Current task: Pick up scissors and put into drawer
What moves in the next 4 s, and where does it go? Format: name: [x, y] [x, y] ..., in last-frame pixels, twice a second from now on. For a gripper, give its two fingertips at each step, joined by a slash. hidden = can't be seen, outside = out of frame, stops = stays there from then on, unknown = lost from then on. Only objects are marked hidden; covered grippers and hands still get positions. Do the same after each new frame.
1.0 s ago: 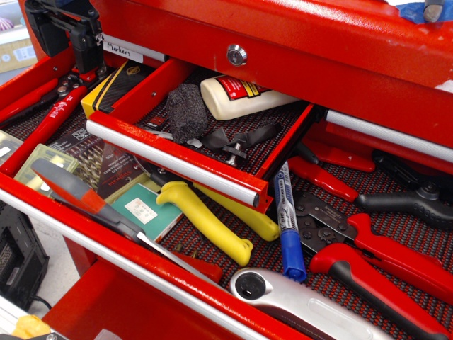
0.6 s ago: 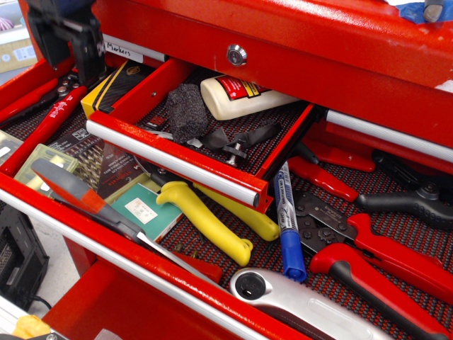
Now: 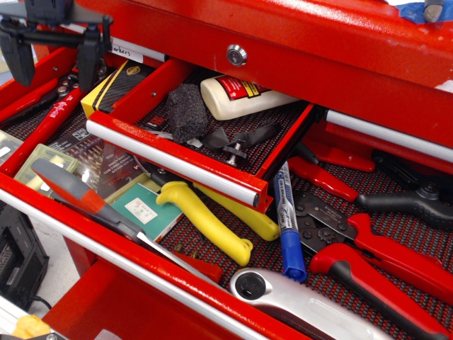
grey and orange scissors: [113, 220] [113, 220] [113, 220] [116, 220] [127, 220] [107, 150] [153, 59] [189, 94] [195, 126]
black robot gripper: [26, 86]/[86, 91] [34, 120]/[98, 104] [59, 181]/[118, 151] [69, 216]/[117, 185] [86, 207]/[110, 188] [66, 128]/[91, 112] [112, 38]/[136, 23] [152, 75]/[175, 60] [148, 86]/[191, 58]

